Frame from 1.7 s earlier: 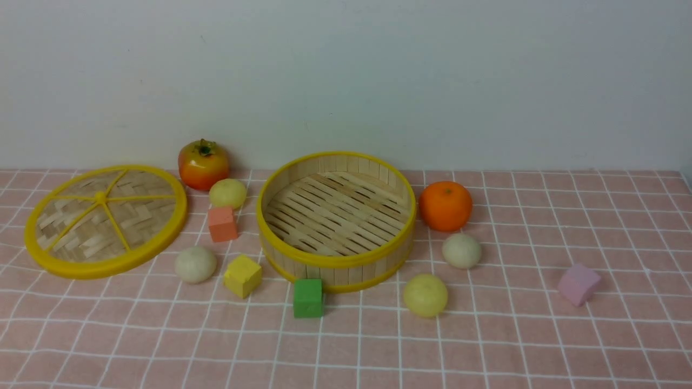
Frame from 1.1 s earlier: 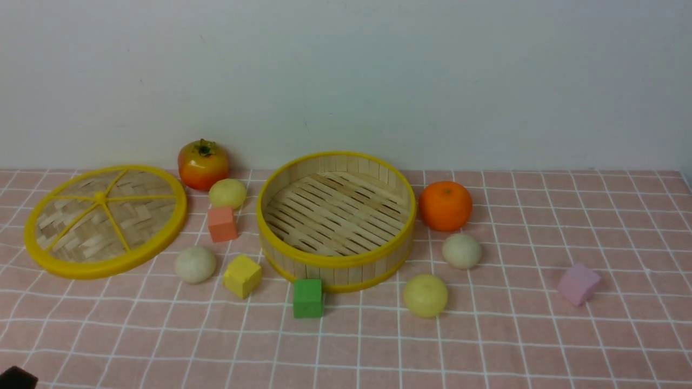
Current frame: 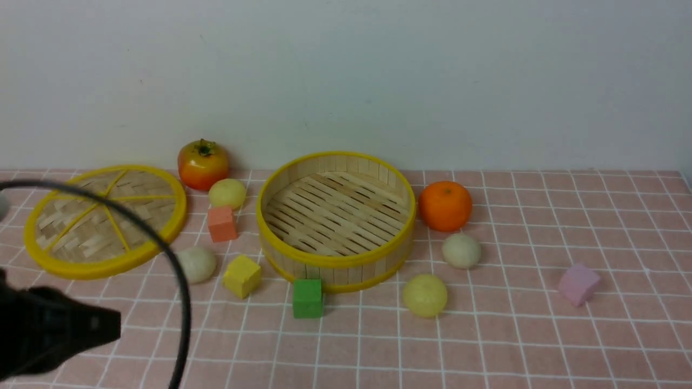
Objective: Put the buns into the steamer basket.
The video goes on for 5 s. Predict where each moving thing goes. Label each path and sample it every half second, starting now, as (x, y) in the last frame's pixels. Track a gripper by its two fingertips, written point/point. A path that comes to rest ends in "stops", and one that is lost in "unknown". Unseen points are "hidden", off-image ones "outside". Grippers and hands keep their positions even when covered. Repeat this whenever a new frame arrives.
white bun: (196, 265) (196, 265) (196, 265) (196, 265) (196, 265) (195, 265) (231, 254) (339, 217) (303, 224) stops
robot's left gripper: (111, 326)/(111, 326) (195, 277)/(195, 277) (179, 247)/(187, 247) (180, 257)/(209, 260) (180, 257)/(196, 259) (180, 260)/(198, 263) (179, 245)/(180, 245) (332, 208)/(333, 208) (301, 216)/(301, 216) (287, 209)/(307, 216) (222, 160)/(244, 164)

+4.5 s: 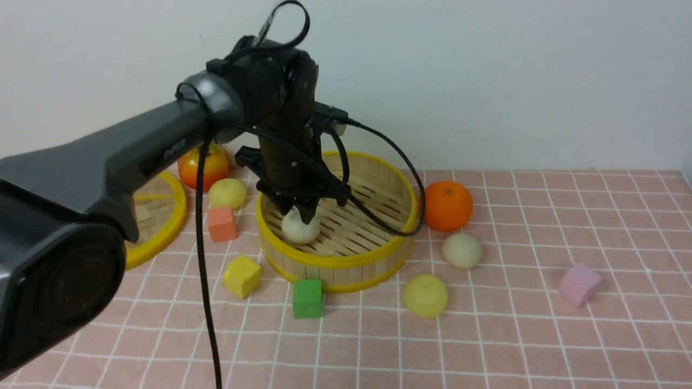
yellow bun: (228, 194) (228, 194) (228, 194) (228, 194) (228, 194) (228, 194) (226, 196) (224, 192) (279, 187) (305, 181) (303, 190)
red-orange persimmon: (203, 165) (203, 165) (203, 165) (203, 165) (203, 165) (203, 165) (202, 166) (202, 167) (210, 178) (213, 185) (211, 186)
robot's left gripper: (287, 209)/(307, 216) (222, 160)/(244, 164) (209, 177)/(229, 179) (215, 184)/(234, 186) (215, 194)/(234, 197) (219, 178)/(238, 181) (218, 183)/(236, 186) (226, 187)/(226, 187) (277, 145)/(277, 145) (300, 158)/(300, 158) (300, 173)/(304, 175)

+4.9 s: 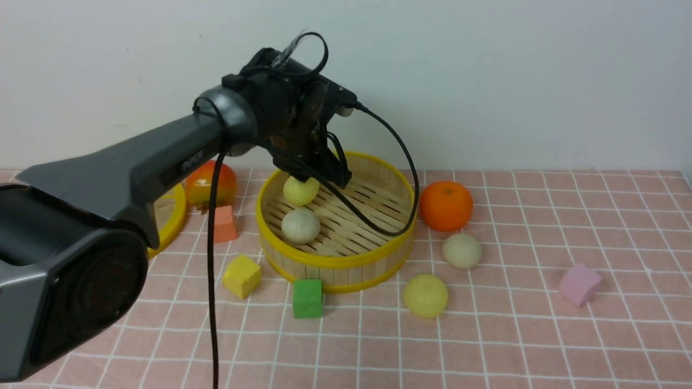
yellow bun: (426, 295) (426, 295) (426, 295) (426, 295) (426, 295) (426, 295) (426, 295) (426, 295) (429, 294) (432, 295) (377, 241)
robot's left gripper: (302, 173)/(303, 174) (283, 175)/(309, 188) (240, 110)/(240, 110) (87, 224)/(87, 224) (69, 286)/(69, 286) (81, 310)/(81, 310) stops
robot's right gripper: outside outside outside outside outside outside (510, 321)/(512, 321) (413, 295)/(433, 286) (410, 287)/(432, 278) (426, 292)/(431, 290) (377, 208)/(379, 207)

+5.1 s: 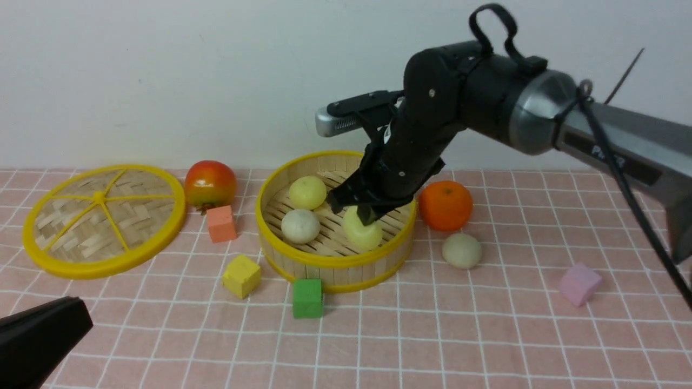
yellow bun: (363, 227) (357, 236) (354, 239) stops
white bun: (462, 251) (462, 251) (462, 251) (462, 251) (462, 251) (450, 241) (420, 216) (381, 198) (362, 193) stops
robot's right gripper: (365, 215)/(367, 214) (353, 230)/(358, 227) (371, 207)/(402, 191) (478, 246)/(494, 243) (455, 239)/(473, 238) (454, 251)/(470, 249) (462, 233)/(464, 233) (372, 192)/(374, 192) (358, 194)/(372, 193) (431, 138)/(458, 132) (613, 208)/(613, 208)

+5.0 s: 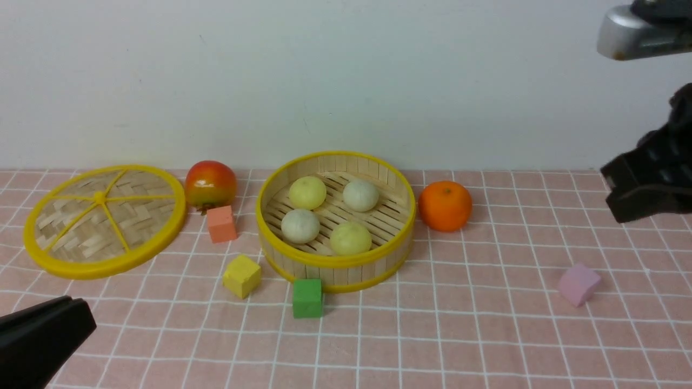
robot's left gripper: (76, 309)/(88, 312) (76, 309)/(88, 313) (75, 309)/(88, 313) (75, 309)/(89, 313) (73, 307)/(89, 311) outside outside stops
robot's right gripper: (613, 208)/(613, 208) outside outside outside outside outside stops

